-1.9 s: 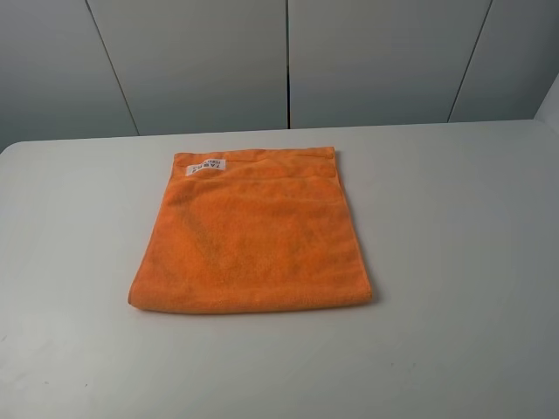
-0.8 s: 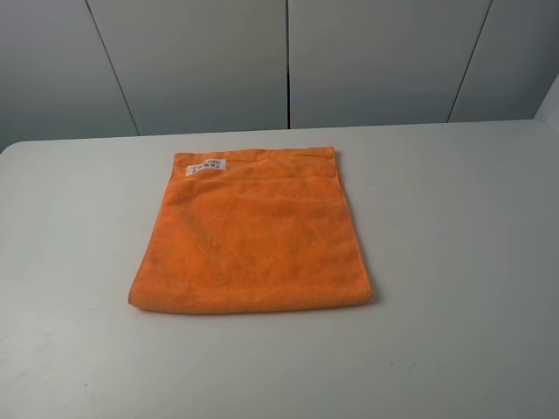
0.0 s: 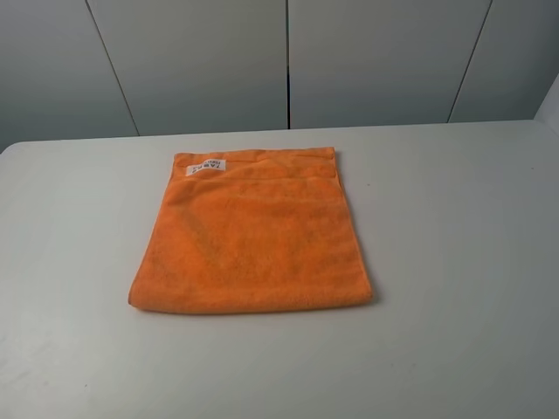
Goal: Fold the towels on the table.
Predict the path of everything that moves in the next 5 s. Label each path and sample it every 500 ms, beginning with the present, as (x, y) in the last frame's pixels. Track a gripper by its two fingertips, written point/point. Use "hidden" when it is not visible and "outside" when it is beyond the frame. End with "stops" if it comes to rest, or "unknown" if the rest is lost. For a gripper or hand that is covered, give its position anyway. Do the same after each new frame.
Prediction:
left gripper: outside outside outside (33, 344)/(75, 321) (62, 342)/(103, 323) (87, 332)/(130, 317) (101, 338)/(143, 328) (114, 340)/(152, 330) (114, 341)/(152, 330) (111, 344)/(149, 332) (110, 347)/(148, 334)
right gripper: outside outside (517, 270)/(462, 304) (459, 372)/(409, 355) (410, 350)/(375, 336) (384, 324)/(350, 324) (377, 316)/(339, 321) (374, 320)/(340, 325) (378, 323)/(345, 328) (378, 321)/(348, 324) (377, 321)/(350, 323)

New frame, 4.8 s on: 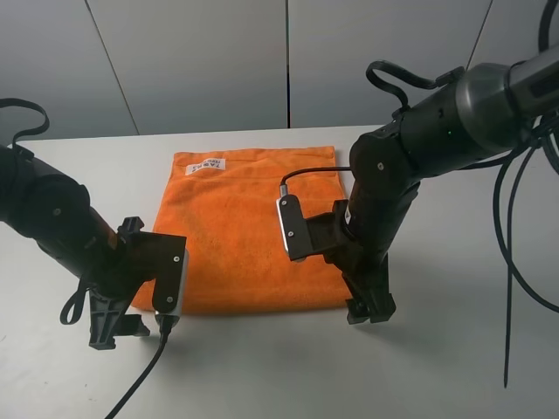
orange towel: (252, 234) (252, 234) (252, 235) (254, 238) (256, 239) (260, 242) (259, 244) (256, 244) (254, 235) (252, 227) (249, 221)
left gripper: (109, 346)/(148, 333) (110, 349)/(149, 336) (120, 338)/(148, 328) (140, 309)/(146, 306) (139, 308)/(146, 306) (132, 309)/(139, 306) (116, 308)/(123, 305) (92, 306)/(100, 303) (89, 258)/(97, 254) (104, 222)/(110, 219) (120, 200)/(126, 197)
right gripper: (378, 319)/(350, 321) (377, 322)/(349, 324) (366, 314)/(345, 315) (344, 292)/(336, 290) (346, 294)/(338, 292) (353, 299)/(345, 298) (358, 294)/(349, 294) (362, 281)/(353, 281) (359, 256)/(350, 255) (353, 221)/(344, 220) (347, 206)/(338, 204)

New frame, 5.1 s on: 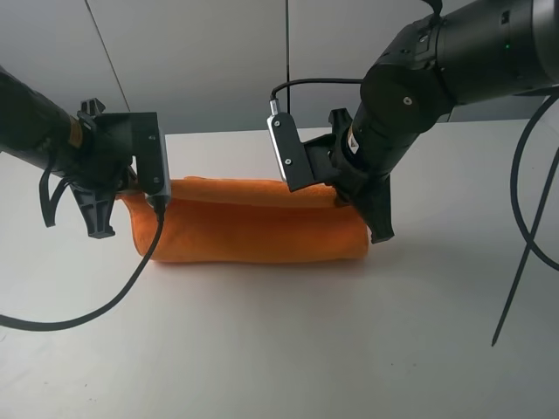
orange towel: (249, 220) (258, 213) (266, 205) (266, 204) (269, 204) (270, 202) (269, 201) (270, 199) stops
left gripper: (123, 196)/(129, 192) (146, 186)/(152, 182) (169, 175)/(176, 172) (180, 177)/(185, 173) (185, 179)/(191, 175) (186, 180)/(192, 176) (178, 198)/(190, 182) (173, 200)/(188, 180) (171, 184)/(187, 173) (157, 180)/(180, 182) (130, 207)/(173, 203)
right gripper: (345, 204)/(337, 203) (351, 192)/(343, 190) (356, 181)/(349, 177) (353, 193)/(346, 189) (355, 197)/(348, 193) (355, 192)/(348, 188) (365, 205)/(351, 196) (372, 204)/(353, 191) (370, 184)/(352, 173) (370, 177)/(343, 170) (390, 148)/(340, 158)

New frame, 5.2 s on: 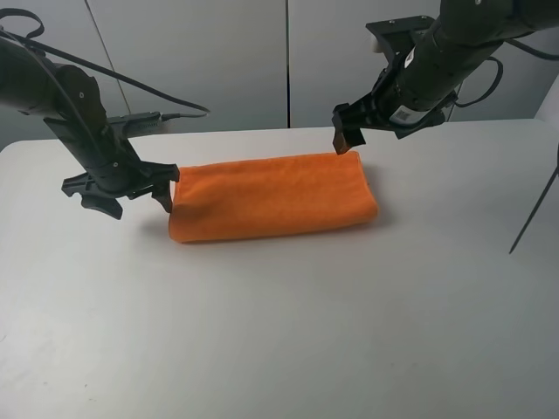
orange towel: (272, 197) (272, 197) (272, 198) (273, 198) (273, 198) (273, 198) (273, 198) (273, 198) (272, 199) (272, 199) (257, 197)
left gripper: (119, 218)/(170, 212) (131, 210)/(179, 201) (137, 219)/(184, 209) (138, 223)/(184, 213) stops
right gripper: (398, 137)/(339, 154) (394, 142)/(337, 152) (377, 165)/(324, 165) (391, 170)/(350, 152) (382, 184)/(345, 164) (384, 188)/(346, 170) (381, 191)/(341, 174) (378, 194)/(337, 179) (366, 194)/(322, 180) (350, 192)/(304, 180) (312, 178)/(284, 169)

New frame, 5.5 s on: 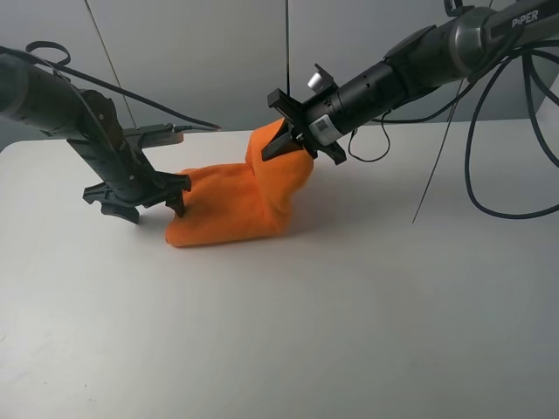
orange towel: (242, 194) (223, 195) (216, 200) (215, 203) (214, 203) (213, 203) (214, 202) (211, 193) (206, 196) stops
left gripper: (137, 223)/(182, 216) (136, 223)/(181, 218) (135, 223)/(180, 218) (131, 221)/(177, 218) (119, 216)/(167, 215) (106, 210)/(157, 212) (40, 173)/(99, 172) (2, 126)/(55, 124) (0, 127)/(53, 125) (0, 122)/(51, 120) (0, 110)/(45, 107)
right gripper: (273, 163)/(263, 158) (232, 164)/(223, 158) (206, 173)/(196, 166) (206, 180)/(196, 174) (207, 183)/(198, 177) (209, 185)/(200, 180) (213, 186)/(204, 180) (214, 197)/(177, 157) (206, 172)/(164, 126) (231, 158)/(181, 134) (253, 158)/(203, 149)

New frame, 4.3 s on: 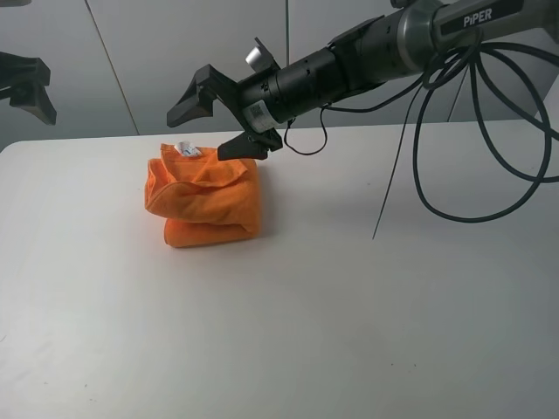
left gripper: (0, 127)/(54, 125) (0, 113)/(46, 110) (0, 104)/(42, 101) (0, 94)/(39, 91) (0, 87)/(36, 84) (0, 88)/(36, 84) (0, 89)/(37, 86) (0, 93)/(38, 89) stops
right gripper: (218, 158)/(169, 125) (253, 157)/(202, 148) (255, 161)/(205, 150) (257, 164)/(207, 152) (256, 167)/(207, 153) (239, 169)/(189, 151) (214, 158)/(162, 139) (196, 160)/(144, 139) (177, 176)/(121, 158) (177, 193)/(121, 182) (165, 175)/(105, 163)

